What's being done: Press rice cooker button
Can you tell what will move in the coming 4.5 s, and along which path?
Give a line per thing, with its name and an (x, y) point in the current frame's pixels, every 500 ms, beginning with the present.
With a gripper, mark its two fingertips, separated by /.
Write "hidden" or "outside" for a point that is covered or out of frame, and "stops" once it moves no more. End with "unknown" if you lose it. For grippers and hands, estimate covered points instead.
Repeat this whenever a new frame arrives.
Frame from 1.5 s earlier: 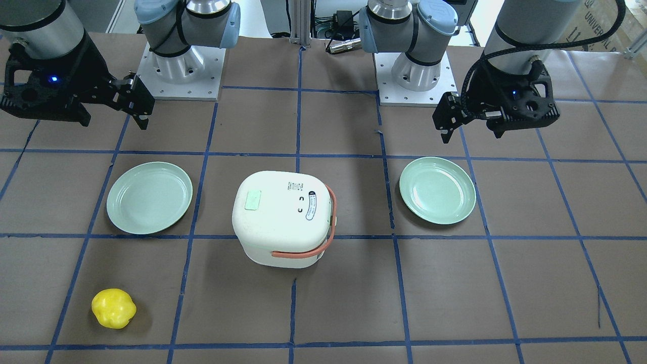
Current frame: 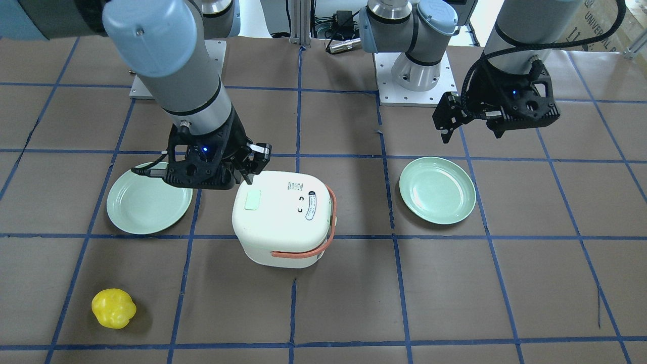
left gripper: (251, 184)/(244, 184) (251, 193)/(245, 193) (252, 202)/(246, 202) (247, 204)/(242, 204) (239, 198)/(233, 198) (230, 193)/(224, 193) (198, 182)/(169, 184) (155, 165)/(94, 169) (152, 152)/(91, 152) (151, 144)/(89, 143)

